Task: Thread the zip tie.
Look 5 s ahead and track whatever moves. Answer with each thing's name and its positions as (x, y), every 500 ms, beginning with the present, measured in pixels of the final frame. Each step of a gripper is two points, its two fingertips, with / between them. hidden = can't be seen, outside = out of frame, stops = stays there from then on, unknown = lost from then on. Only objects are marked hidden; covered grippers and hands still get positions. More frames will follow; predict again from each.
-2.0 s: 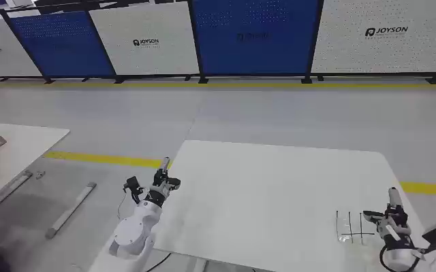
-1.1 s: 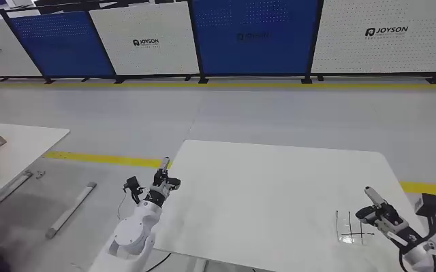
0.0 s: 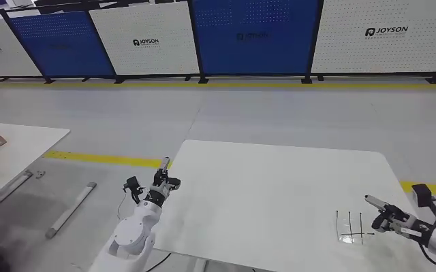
robot's right gripper: (367, 197)/(374, 222) (381, 203)/(383, 225) (372, 216)/(385, 239) (372, 216)/(385, 239) (385, 217)/(393, 237) (391, 221)/(394, 237) (384, 217)/(390, 236) (384, 217)/(389, 236) (378, 217)/(390, 236) (366, 219)/(381, 237) (367, 223)/(380, 240)

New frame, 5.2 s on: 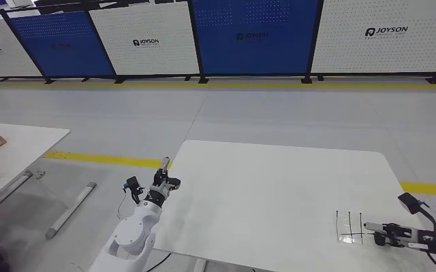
black zip tie: (358, 234) (358, 234) (358, 234) (358, 234) (359, 234) (364, 235) (371, 235) (370, 230) (364, 230) (334, 221) (316, 217)
robot's right gripper: (365, 225)/(376, 238) (366, 228)/(375, 237) (368, 231)/(373, 237) (368, 232)/(372, 236) (369, 233)/(370, 233) (374, 232)/(374, 232) (384, 233)/(384, 233) (385, 224)/(385, 224) (378, 229)/(378, 229) (357, 217)/(357, 217) (327, 214)/(327, 215)

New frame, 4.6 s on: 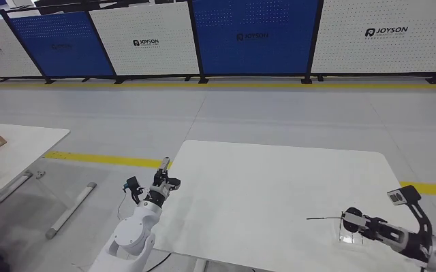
black zip tie: (326, 218) (313, 217) (300, 202) (297, 205) (291, 212) (287, 216) (287, 208) (272, 207) (259, 203) (253, 199) (251, 199)
robot's left gripper: (175, 178)/(167, 156) (175, 178)/(167, 156) (175, 178)/(167, 156) (175, 178)/(167, 156) (175, 178)/(167, 156) (190, 176)/(184, 154) (214, 193)/(221, 173) (238, 212)/(243, 190) (242, 211)/(247, 189) (253, 210)/(258, 189) (253, 207)/(257, 185)
robot's right gripper: (341, 215)/(341, 215) (327, 214)/(327, 215) (314, 200)/(314, 200) (314, 200)/(314, 201) (299, 213)/(299, 213) (300, 213)/(300, 213) (305, 204)/(305, 204) (278, 205)/(278, 205) (277, 202)/(277, 203) (262, 197)/(262, 197) (262, 197)/(262, 197)

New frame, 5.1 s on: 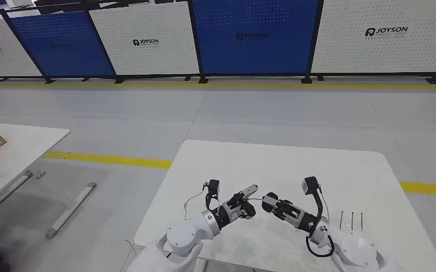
black zip tie: (251, 199) (251, 199) (251, 198) (251, 198) (250, 199) (251, 201) (253, 192) (253, 186) (255, 200) (258, 191) (262, 196)
robot's left gripper: (252, 206)/(257, 184) (252, 205)/(256, 188) (257, 195)/(257, 194) (256, 195)/(256, 193) (256, 195)/(256, 195) (258, 199)/(258, 199) (260, 188)/(260, 188) (261, 182)/(261, 182) (262, 201)/(262, 200) (264, 183)/(264, 183) (269, 192)/(269, 192)
robot's right gripper: (262, 197)/(262, 197) (262, 197)/(262, 197) (262, 197)/(262, 197) (262, 197)/(262, 197) (262, 197)/(262, 197) (298, 193)/(288, 204) stops

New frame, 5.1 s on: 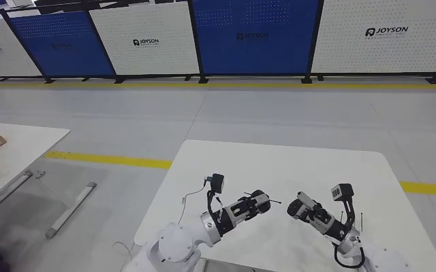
black zip tie: (263, 198) (264, 205) (261, 211) (255, 205) (254, 203) (256, 203) (252, 191) (248, 189) (255, 201) (261, 210) (259, 208)
robot's left gripper: (270, 195)/(270, 195) (274, 208)/(275, 208) (263, 204)/(263, 204) (262, 202)/(262, 202) (260, 201)/(260, 201) (262, 200)/(262, 200) (264, 192)/(264, 192) (254, 185)/(254, 185) (262, 197)/(262, 197) (267, 207)/(267, 207) (263, 201)/(263, 200)

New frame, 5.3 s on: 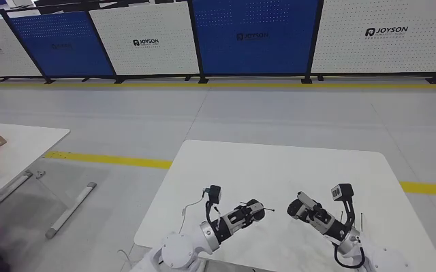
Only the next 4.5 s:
black zip tie: (258, 207) (263, 214) stops
robot's left gripper: (264, 203)/(264, 203) (269, 210)/(269, 210) stops
robot's right gripper: (299, 194)/(289, 205) (299, 194)/(289, 205) (298, 201)/(303, 209) (297, 202)/(306, 208) (320, 217)/(338, 213) (324, 211)/(345, 210) (332, 218)/(362, 216) (332, 219)/(366, 219) (330, 218)/(366, 220) (332, 213)/(371, 222)

